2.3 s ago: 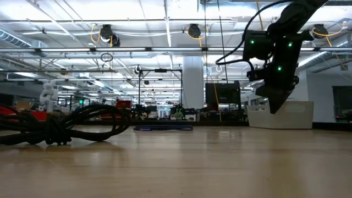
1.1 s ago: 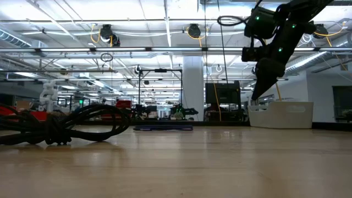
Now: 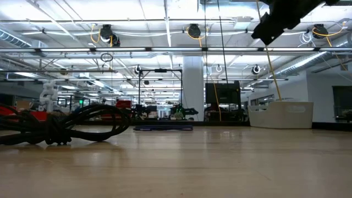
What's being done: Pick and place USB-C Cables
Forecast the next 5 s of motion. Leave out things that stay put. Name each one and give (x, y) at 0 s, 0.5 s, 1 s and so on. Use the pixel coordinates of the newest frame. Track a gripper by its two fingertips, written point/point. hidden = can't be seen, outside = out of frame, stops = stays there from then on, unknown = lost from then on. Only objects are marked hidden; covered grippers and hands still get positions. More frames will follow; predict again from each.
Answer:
black bundled cable: (59, 125) (59, 125) (59, 125) (59, 125) (59, 125) (59, 125) (59, 125) (59, 125) (60, 125) (60, 126) (62, 107)
robot's left gripper: outside outside outside outside outside outside (50, 42)/(46, 38) (39, 92)/(6, 82) (40, 125)/outside (30, 136)/outside (21, 120)/(15, 120)
robot's right gripper: (254, 34)/(254, 34) (254, 21)/(254, 21) (254, 20)/(253, 20) (254, 20)/(253, 20) (252, 18)/(252, 18) stops

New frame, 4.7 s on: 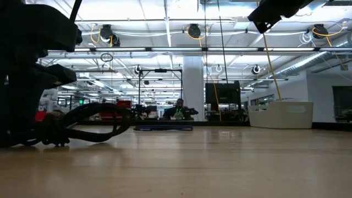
black bundled cable: (61, 126) (63, 94) (66, 62) (68, 30) (101, 14) (127, 1) hidden hidden (123, 6) (132, 9) (162, 7)
robot's left gripper: (25, 135)/(2, 137) (21, 119)/(15, 119) (28, 88)/(22, 87) (34, 18)/(28, 15) outside outside outside outside (121, 20)/(120, 19) (125, 19)/(124, 18) (161, 15)/(161, 15)
robot's right gripper: (251, 15)/(250, 16) (251, 16)/(250, 16) (251, 16)/(250, 16) (251, 16)/(250, 16) (251, 16)/(250, 16) (251, 16)/(250, 16) (250, 15)/(250, 15) (247, 14)/(247, 15) outside (200, 0)/(200, 1) (199, 3)/(199, 4)

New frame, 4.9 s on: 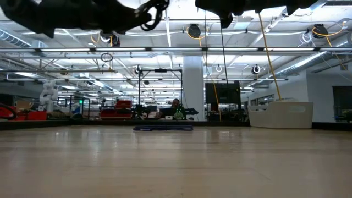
black bundled cable: (156, 8) (176, 4) (179, 5) (181, 7) (182, 8) (184, 9) (187, 12) (208, 25) (230, 41) (257, 63) (275, 83)
robot's left gripper: (154, 18)/(154, 17) (176, 9)/(176, 9) (180, 15)/(179, 15) (181, 14)/(181, 15) (181, 15)/(181, 15) (180, 18)/(181, 18) (163, 25)/(160, 23) (136, 23)/(133, 21) (137, 15)/(136, 14) (138, 18)/(137, 18) (139, 14)/(138, 14)
robot's right gripper: (199, 3)/(199, 4) outside outside outside outside outside outside (212, 1)/(212, 2) (227, 25)/(228, 25) (249, 52)/(249, 52) (264, 77)/(265, 77)

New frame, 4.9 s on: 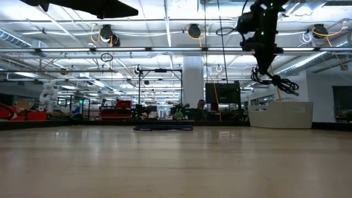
black bundled cable: (274, 81) (276, 90) (277, 95) (280, 101) (282, 108) (283, 112) (283, 114) stops
robot's left gripper: (139, 14)/(138, 14) (139, 14)/(138, 14) (139, 13)/(138, 13) (139, 13)/(138, 13) (139, 13)/(138, 13) (139, 13)/(138, 13) (139, 13)/(138, 13) (139, 13)/(138, 13) (137, 22)/(136, 20) (141, 40)/(140, 38) (146, 69)/(146, 69)
robot's right gripper: (262, 72)/(262, 72) (269, 89)/(269, 89) (263, 86)/(263, 86) (270, 92)/(270, 92) (270, 101)/(271, 100) (269, 104)/(269, 104) (268, 104)/(270, 103) (259, 97)/(263, 96) (243, 81)/(247, 81) (225, 78)/(227, 78) (220, 84)/(221, 83)

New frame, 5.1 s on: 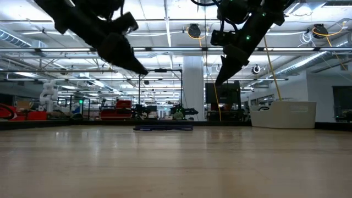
blue folded cable: (163, 128) (163, 128) (163, 128) (163, 128) (163, 128) (162, 125) (162, 122) (167, 100) (172, 80) (177, 69) (180, 63)
robot's left gripper: (147, 75)/(147, 76) (141, 106)/(136, 110) (144, 125)/(138, 132) (140, 127)/(137, 131) (138, 130)/(135, 132) (136, 131)/(136, 131) (139, 125)/(139, 125) (143, 103)/(143, 104) (148, 85)/(148, 86) (155, 71)/(154, 72) (155, 71)/(155, 71)
robot's right gripper: (218, 83)/(219, 82) (218, 82)/(219, 82) (218, 82)/(219, 82) (218, 82)/(219, 82) (218, 82)/(219, 82) (218, 82)/(219, 82) (217, 82)/(218, 81) (209, 75)/(211, 76) (194, 54)/(196, 56) (195, 51)/(196, 53) (199, 57)/(199, 57)

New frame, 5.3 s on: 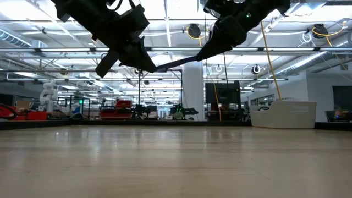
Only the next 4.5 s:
blue folded cable: (180, 63) (180, 62) (180, 61) (180, 61) (180, 61) (179, 59) (178, 57) (193, 47) (213, 42) (233, 51)
robot's left gripper: (155, 71)/(155, 71) (156, 70)/(155, 71) (157, 69)/(157, 69) (157, 69)/(157, 69) (157, 68)/(157, 69) (157, 62)/(154, 70) (146, 28)/(146, 32) (136, 27)/(136, 29) stops
robot's right gripper: (200, 58)/(200, 58) (200, 58)/(199, 58) (200, 58)/(199, 57) (199, 56)/(198, 56) (199, 56)/(198, 56) (199, 56)/(198, 56) (196, 53)/(196, 53) (202, 39)/(203, 39) (225, 34)/(226, 34) (245, 46)/(246, 45)

